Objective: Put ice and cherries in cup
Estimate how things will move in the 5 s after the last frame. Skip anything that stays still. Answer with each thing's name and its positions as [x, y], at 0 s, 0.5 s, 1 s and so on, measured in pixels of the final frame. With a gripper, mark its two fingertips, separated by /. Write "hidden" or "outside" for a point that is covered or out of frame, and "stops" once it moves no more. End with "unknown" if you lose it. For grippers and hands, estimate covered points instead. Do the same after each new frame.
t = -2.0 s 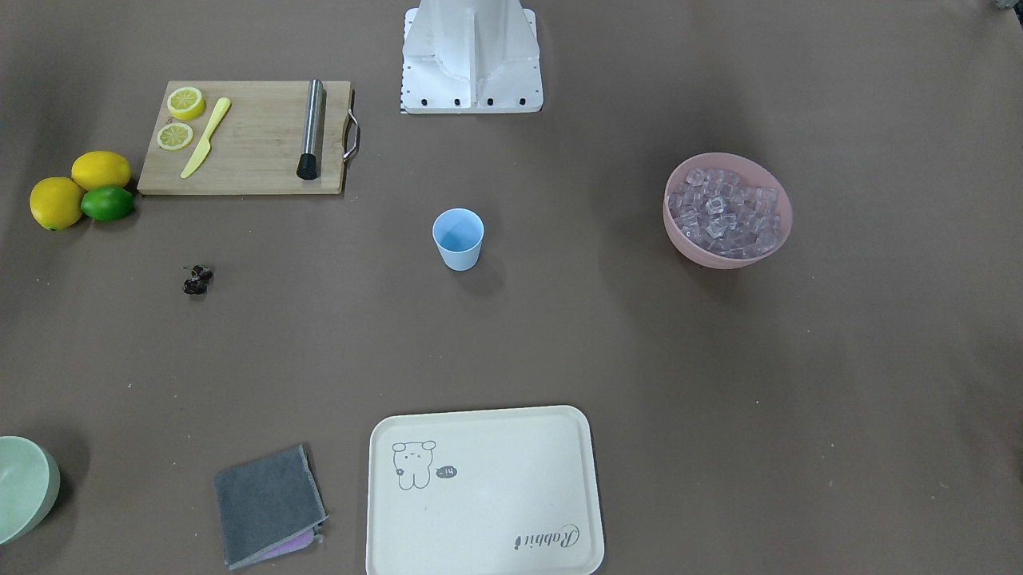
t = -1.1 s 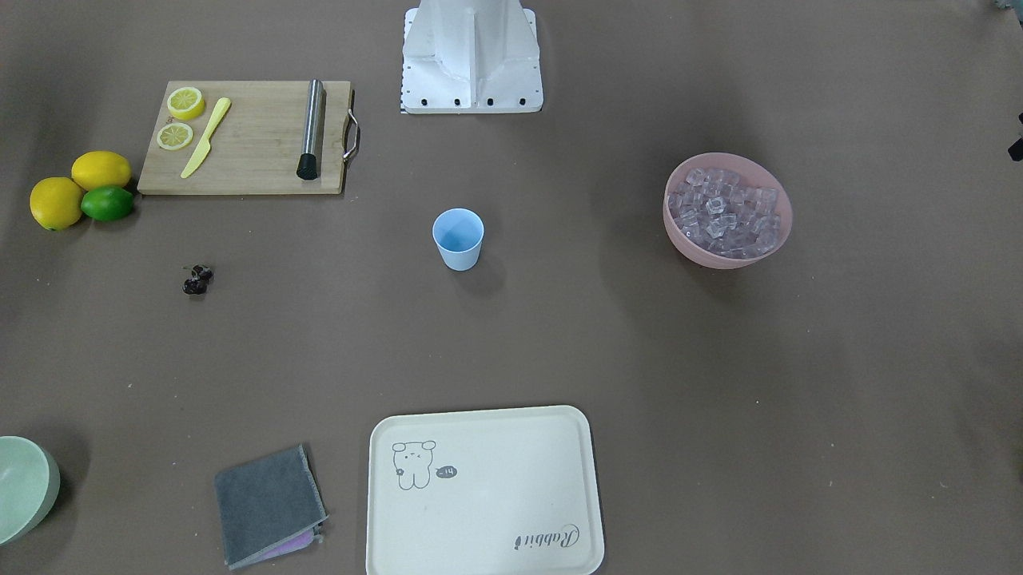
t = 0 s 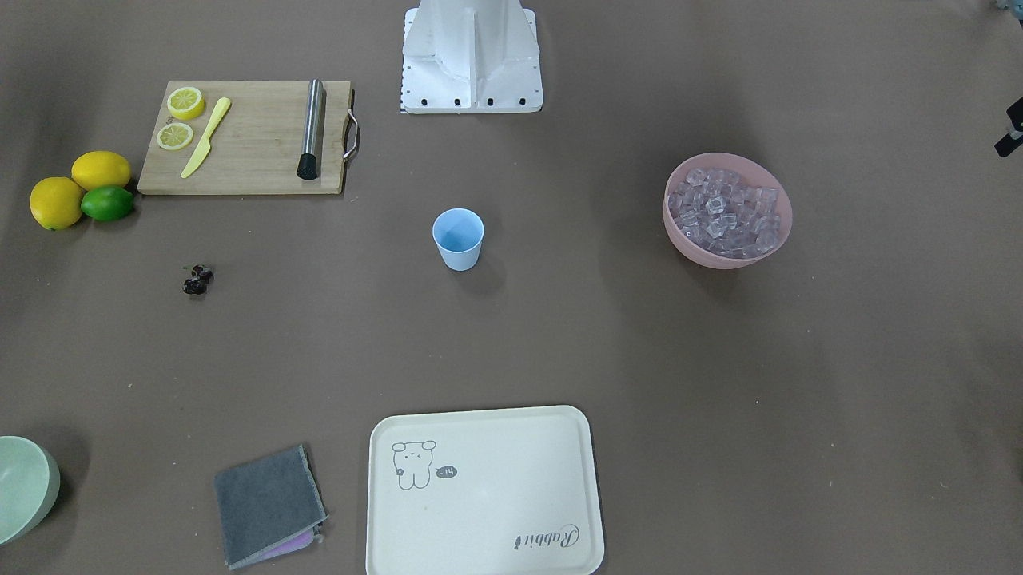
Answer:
clear ice cube: [714, 206] [714, 206] [714, 206] [714, 206] [714, 206] [716, 207] [718, 208] [718, 206] [707, 201] [672, 191] [585, 196]
robot's left gripper: outside/[1001, 155] [967, 179]/[914, 175] [835, 179]/[780, 183] [757, 198]/[712, 204] [739, 205]/[705, 210] [740, 210]/[702, 215] [736, 210]/[705, 215] [729, 207]/[702, 212] [725, 204]/[711, 207] [701, 184]/[686, 186] [577, 197]/[561, 198]

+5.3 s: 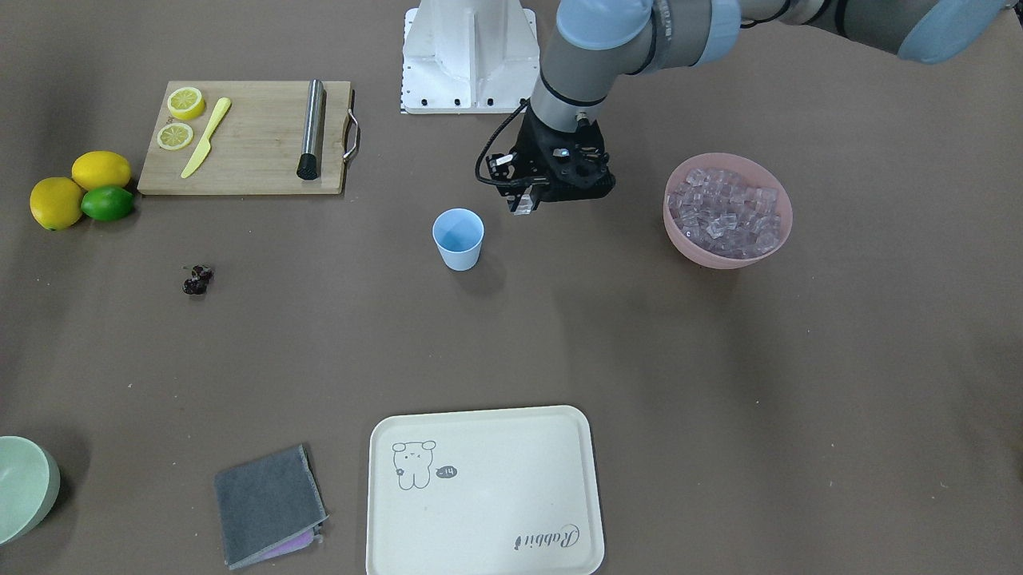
clear ice cube: [523, 204] [493, 223] [464, 241] [456, 246] stops
robot's left gripper: [533, 206]/[516, 207] [481, 218]/[463, 219] [506, 218]/[452, 219] [637, 205]/[579, 204] [740, 187]/[688, 183] [743, 186]/[696, 186] [728, 198]/[688, 199] [712, 204]/[683, 204] [712, 205]/[684, 205] stops

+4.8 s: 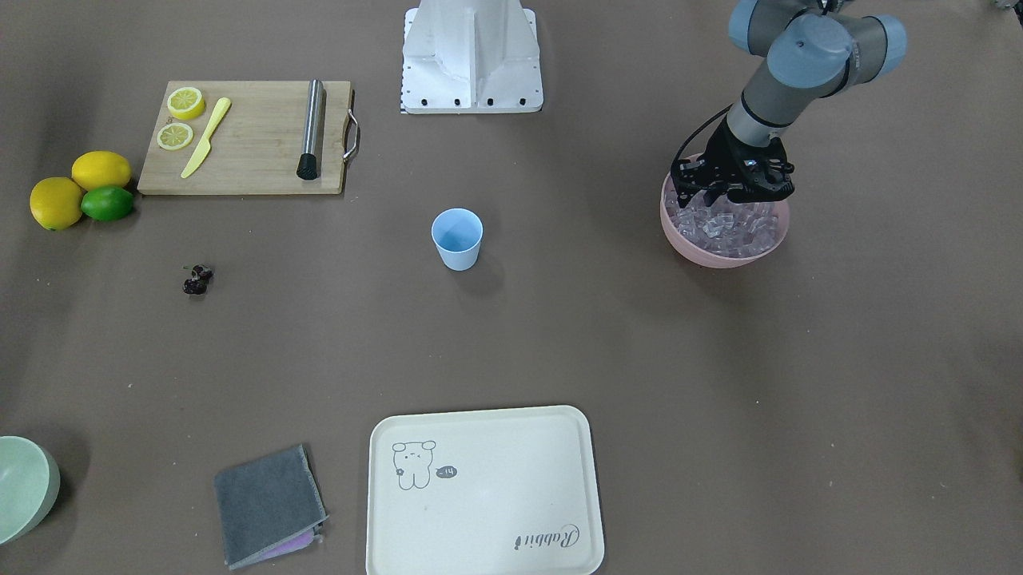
clear ice cube: [695, 200] [690, 195] [672, 184] [614, 181] [494, 208] [477, 227] [460, 246] stops
robot's left gripper: [706, 204]/[681, 205] [697, 200]/[681, 201] [690, 182]/[676, 182] [614, 188]/[599, 187] [499, 212]/[483, 211] [460, 230]/[443, 230] [478, 232]/[443, 232] [589, 215]/[542, 210] [693, 189]/[646, 183] [735, 189]/[690, 187] [725, 186]/[682, 186]
robot's right gripper: outside outside outside outside outside outside outside [30, 195]/outside [61, 190]/outside stops

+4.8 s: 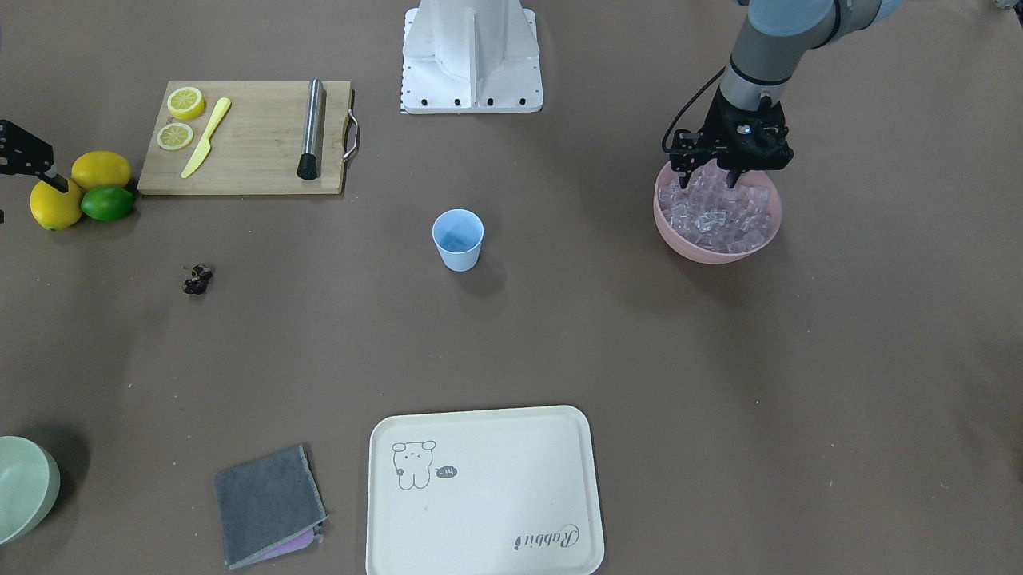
clear ice cube: [692, 174] [692, 174] [692, 174] [696, 174] [698, 174] [695, 173] [695, 174] [694, 171] [693, 165] [691, 159] [603, 182]
robot's left gripper: [728, 187]/[684, 186] [720, 184]/[678, 184] [716, 182]/[676, 184] [726, 180]/[685, 183] [728, 175]/[685, 180] [723, 171]/[679, 177] [719, 173]/[679, 178] [714, 175]/[687, 179] [712, 171]/[686, 174] [704, 161]/[678, 163] [608, 172]/[579, 172]

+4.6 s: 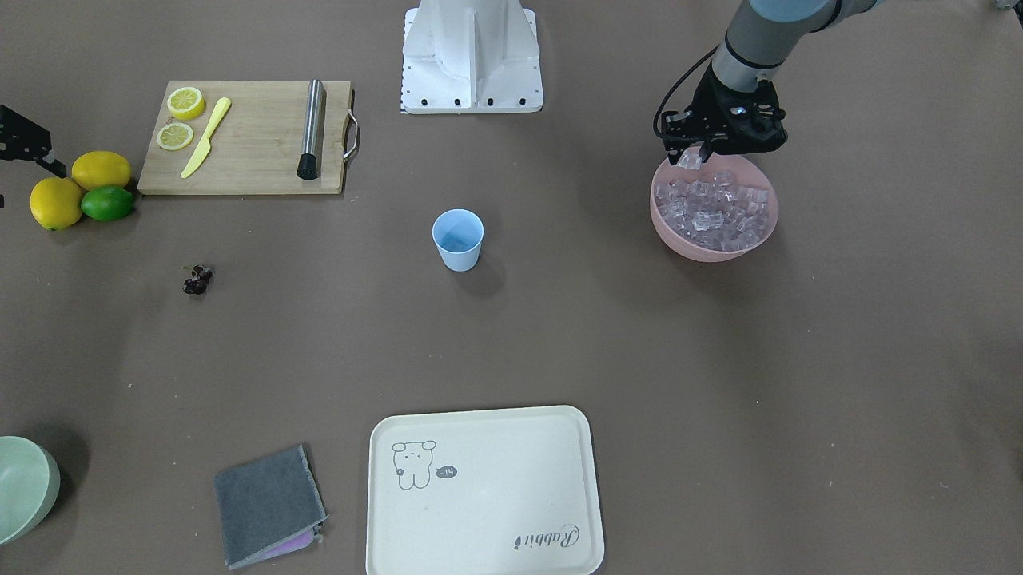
clear ice cube: [691, 158] [593, 185] [495, 211] [463, 227] [455, 238] stops
dark cherries: [197, 280] [197, 280] [197, 280] [197, 280] [197, 280] [197, 280] [197, 280] [197, 280] [197, 281] [210, 275] [258, 257]
robot's left gripper: [700, 161]/[673, 163] [596, 174]/[567, 174] [494, 212]/[465, 213] [477, 225]/[448, 227] [513, 220]/[455, 221] [591, 211]/[534, 208] [605, 211]/[548, 208] [605, 212]/[548, 208] [605, 212]/[548, 209] [607, 212]/[550, 209] [661, 216]/[604, 211]
robot's right gripper: [61, 175]/[3, 203] [62, 176]/[3, 204] [62, 176]/[3, 205] [63, 177]/[3, 205] [100, 186]/[41, 212] [173, 223]/[118, 238] [189, 251]/[141, 251] [210, 267]/[166, 265] [204, 268]/[183, 267] [200, 264]/[200, 264] [264, 241]/[264, 241]

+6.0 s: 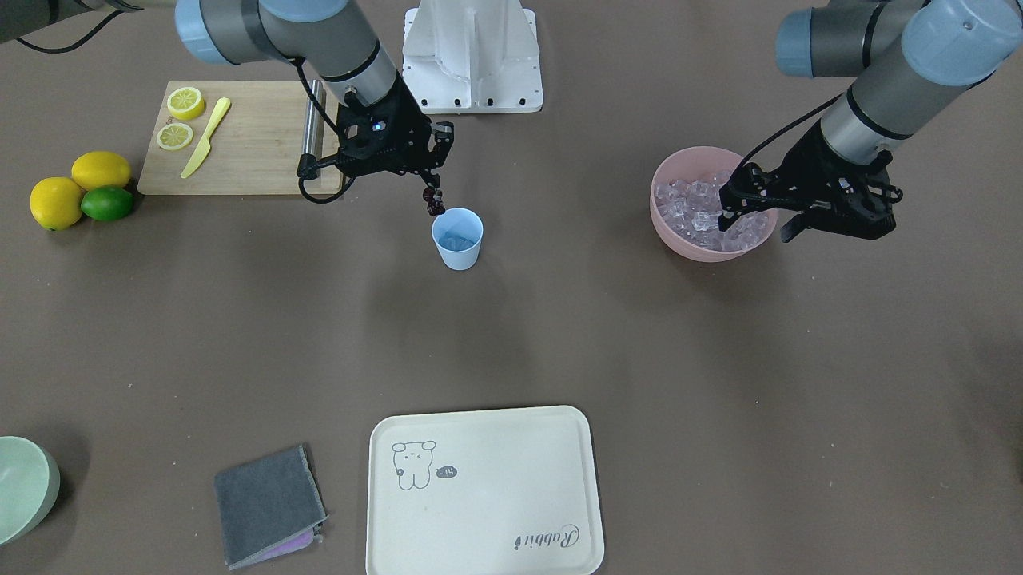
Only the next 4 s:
dark cherries: [433, 200] [448, 201] [459, 212] [466, 229] [464, 235] stops
robot's left gripper: [780, 238]/[722, 227] [782, 238]/[724, 227] [782, 236]/[725, 225] [785, 234]/[728, 224] [790, 234]/[732, 223] [903, 233]/[839, 220] outside outside outside
robot's right gripper: [432, 185]/[432, 185] [453, 183]/[453, 183] [460, 194]/[460, 194] [464, 203]/[460, 204] [470, 208]/[424, 216] [343, 228]/[278, 239] [91, 246]/[14, 267] outside outside

